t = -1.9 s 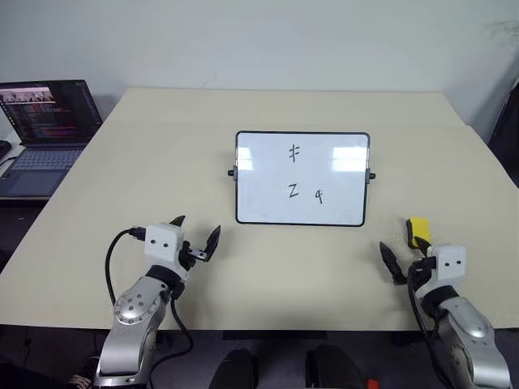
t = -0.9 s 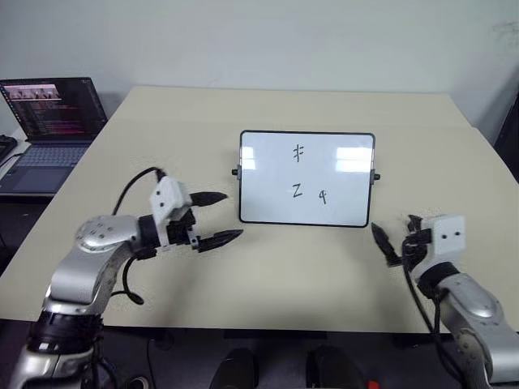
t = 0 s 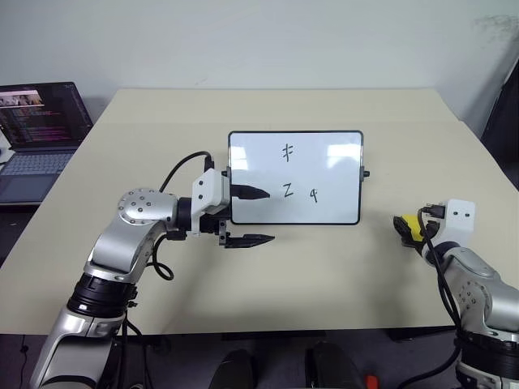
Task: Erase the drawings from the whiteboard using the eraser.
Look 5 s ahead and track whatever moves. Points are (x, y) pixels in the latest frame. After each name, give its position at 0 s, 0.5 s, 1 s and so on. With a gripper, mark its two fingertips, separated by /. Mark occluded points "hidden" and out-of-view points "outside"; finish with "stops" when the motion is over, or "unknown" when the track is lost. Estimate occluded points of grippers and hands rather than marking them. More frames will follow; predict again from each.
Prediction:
yellow and black eraser: (412, 229) (417, 229) (415, 222) (378, 190) (318, 155) (289, 144) (287, 146) (286, 149) (287, 165) (294, 178) (290, 185)
left gripper: (270, 195)/(275, 237) (269, 194)/(275, 236) (261, 181)/(272, 219) (238, 154)/(260, 185) (224, 155)/(247, 181) (219, 156)/(242, 181) (218, 155)/(242, 180) (218, 155)/(242, 180) (217, 159)/(241, 184) (214, 179)/(236, 203) (211, 194)/(231, 219)
right gripper: (394, 216)/(425, 217) (402, 218)/(422, 217) (402, 213)/(418, 211) (365, 183)/(383, 180) (305, 151)/(321, 142) (277, 141)/(291, 130) (276, 144)/(288, 133) (275, 147)/(286, 136) (275, 165)/(286, 152) (277, 176)/(291, 163) (274, 185)/(285, 170)

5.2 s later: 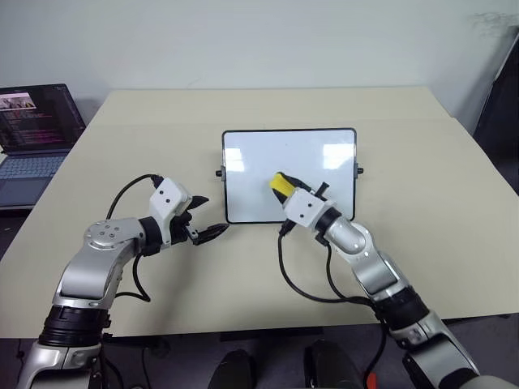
yellow and black eraser: (285, 187) (286, 160) (276, 188) (274, 194) (273, 152) (261, 186) (288, 215) (341, 243) (340, 207) (320, 181) (293, 199)
left gripper: (209, 199)/(230, 224) (214, 200)/(234, 226) (217, 199)/(236, 226) (217, 199)/(236, 225) (217, 199)/(235, 226) (217, 200)/(237, 226) (223, 200)/(242, 228) (237, 204)/(252, 236) (253, 197)/(267, 230) (252, 193)/(266, 225) (245, 192)/(259, 224)
right gripper: (272, 188)/(280, 172) (275, 161)/(284, 148) (265, 189)/(271, 175) (262, 195)/(267, 180) (263, 152)/(272, 139) (250, 188)/(255, 173) (274, 217)/(279, 201) (323, 244)/(332, 230) (327, 207)/(337, 193) (309, 177)/(319, 166) (281, 197)/(291, 184)

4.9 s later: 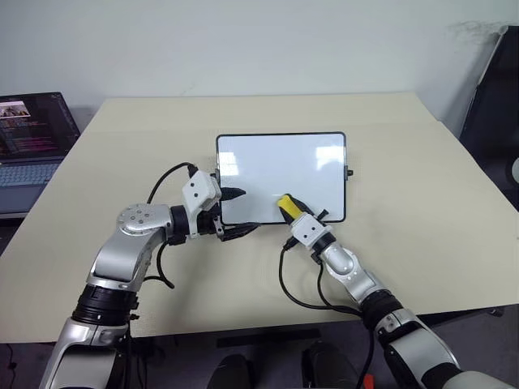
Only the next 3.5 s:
yellow and black eraser: (290, 209) (302, 171) (303, 175) (306, 179) (352, 207) (387, 222) (396, 222) (397, 222)
left gripper: (247, 192)/(260, 224) (240, 195)/(255, 225) (238, 198)/(254, 227) (247, 197)/(261, 227) (287, 200)/(295, 234) (319, 205)/(322, 241) (320, 208)/(323, 245) (244, 183)/(268, 207)
right gripper: (279, 207)/(287, 194) (290, 169)/(302, 157) (293, 172)/(303, 160) (294, 177)/(306, 166) (340, 203)/(355, 196) (374, 216)/(393, 213) (380, 211)/(405, 208) (364, 207)/(399, 200)

